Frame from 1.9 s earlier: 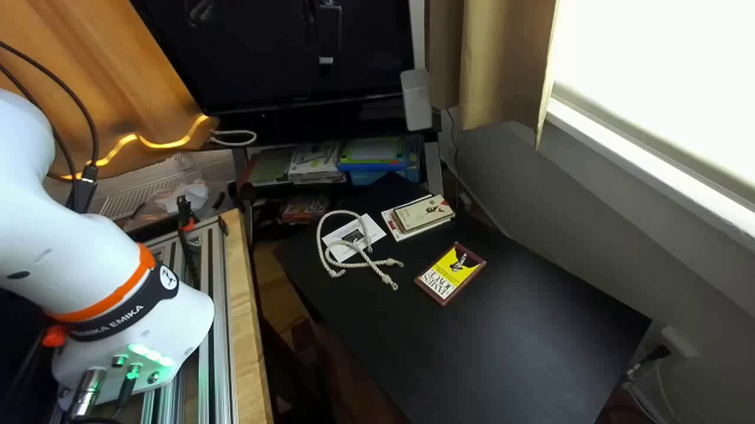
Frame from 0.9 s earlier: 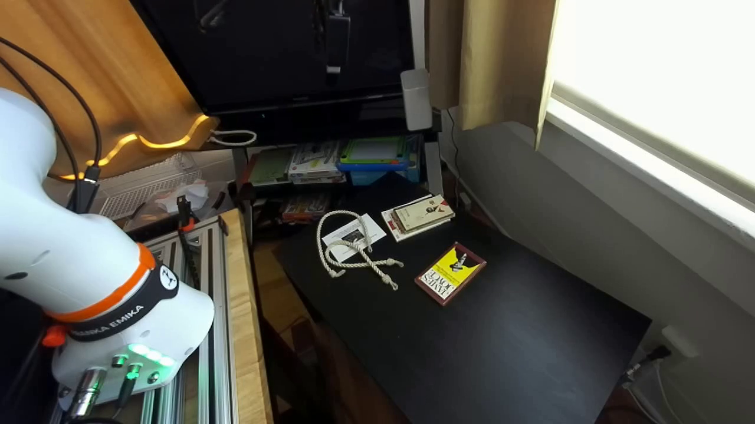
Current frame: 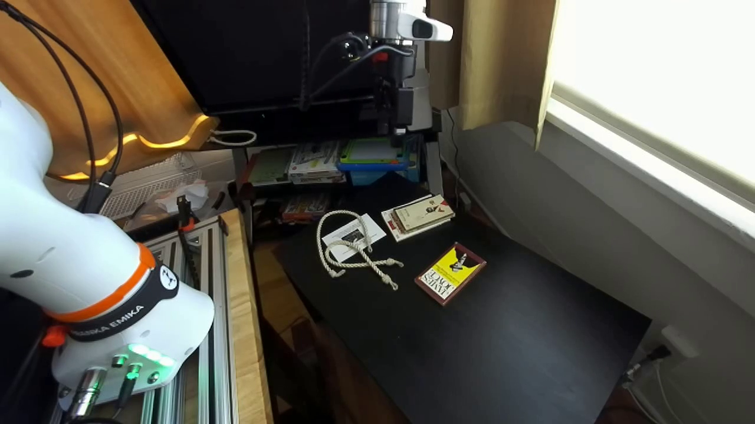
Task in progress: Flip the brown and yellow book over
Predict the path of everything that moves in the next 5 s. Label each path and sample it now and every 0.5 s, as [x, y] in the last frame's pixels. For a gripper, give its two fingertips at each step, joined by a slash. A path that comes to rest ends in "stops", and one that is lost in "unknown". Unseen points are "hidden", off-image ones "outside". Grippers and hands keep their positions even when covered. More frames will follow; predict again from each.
gripper: [398, 146]/[384, 134] [404, 158]/[388, 147] [410, 162]/[392, 154] [422, 179]/[403, 174] [446, 200]/[426, 190] [450, 216]/[430, 204] [450, 219]/[431, 206] [448, 236]/[431, 222] [449, 249]/[431, 236] [452, 261]/[432, 248] [457, 266]/[436, 254]

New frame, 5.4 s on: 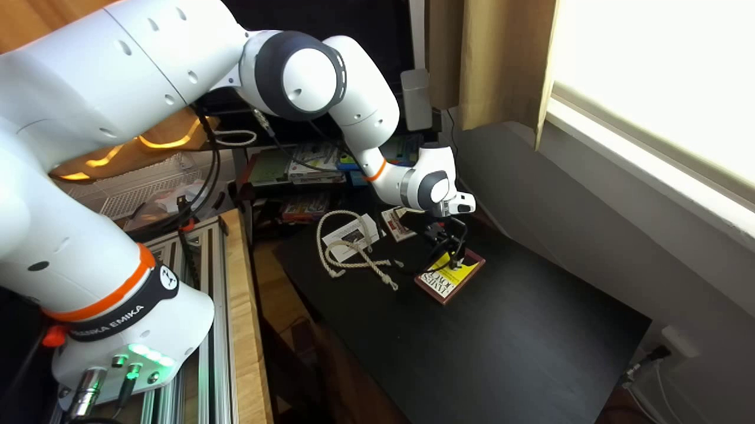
brown and yellow book: [449, 273] [454, 275] [461, 279] [461, 279] [461, 279] [461, 279] [461, 279] [461, 280] [461, 281] [461, 285] [461, 289]
gripper: [455, 266]/[440, 258] [451, 260]/[446, 257] [452, 262]/[451, 262] [464, 250]/[455, 246] [479, 252]/[461, 239] [479, 259]/[466, 241] [482, 262]/[471, 242] [479, 263]/[470, 243] [474, 263]/[468, 248] [472, 263]/[468, 251] [469, 258]/[469, 257]

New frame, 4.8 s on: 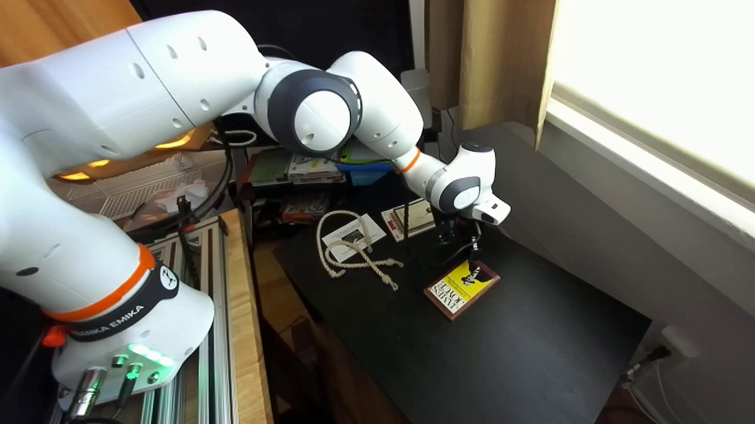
brown and yellow book: [461, 289] [461, 289] [461, 289] [461, 289] [461, 289] [462, 289] [462, 291] [464, 288] [463, 279] [455, 265] [451, 258]
gripper: [470, 259]/[468, 255] [469, 258]/[469, 257] [469, 254]/[469, 253] [475, 259]/[472, 251] [477, 271]/[472, 252] [477, 276]/[473, 257] [478, 269]/[476, 262] [479, 267]/[478, 262] [476, 251]/[475, 248] [462, 234]/[459, 231] [460, 230]/[457, 227]

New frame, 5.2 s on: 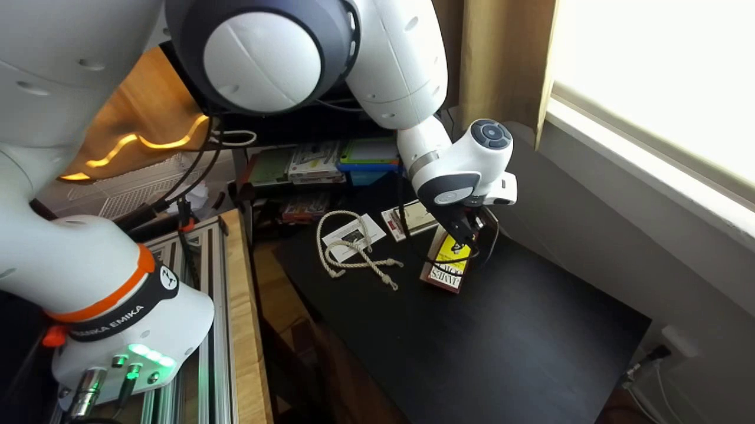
brown and yellow book: [449, 256] [444, 249] [439, 243] [428, 239] [421, 244] [421, 249] [421, 257] [421, 266] [425, 274] [428, 280] [428, 280]
gripper: [460, 227]/[456, 223] [458, 224]/[454, 221] [454, 216]/[451, 212] [444, 217]/[440, 213] [437, 225]/[435, 222] [441, 231]/[439, 228] [448, 246]/[446, 242] [453, 260]/[450, 256] [468, 273]/[456, 256] [481, 272]/[463, 242] [467, 252]/[449, 223]

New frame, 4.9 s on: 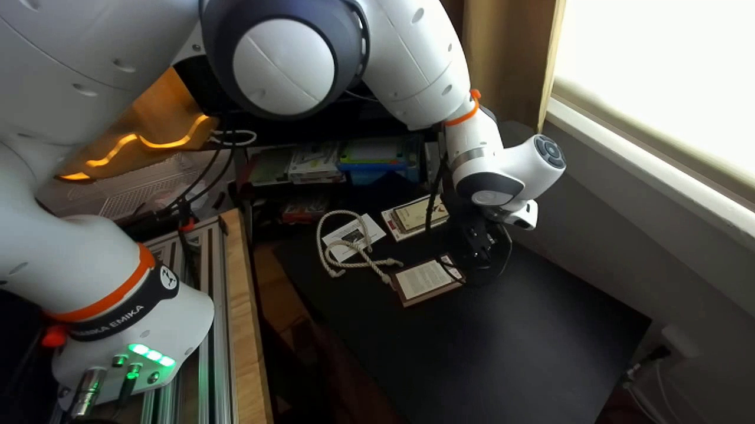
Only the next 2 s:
gripper: [468, 253]/[451, 224] [461, 246]/[441, 221] [456, 233]/[435, 214] [453, 226]/[432, 207] [450, 225]/[430, 206]

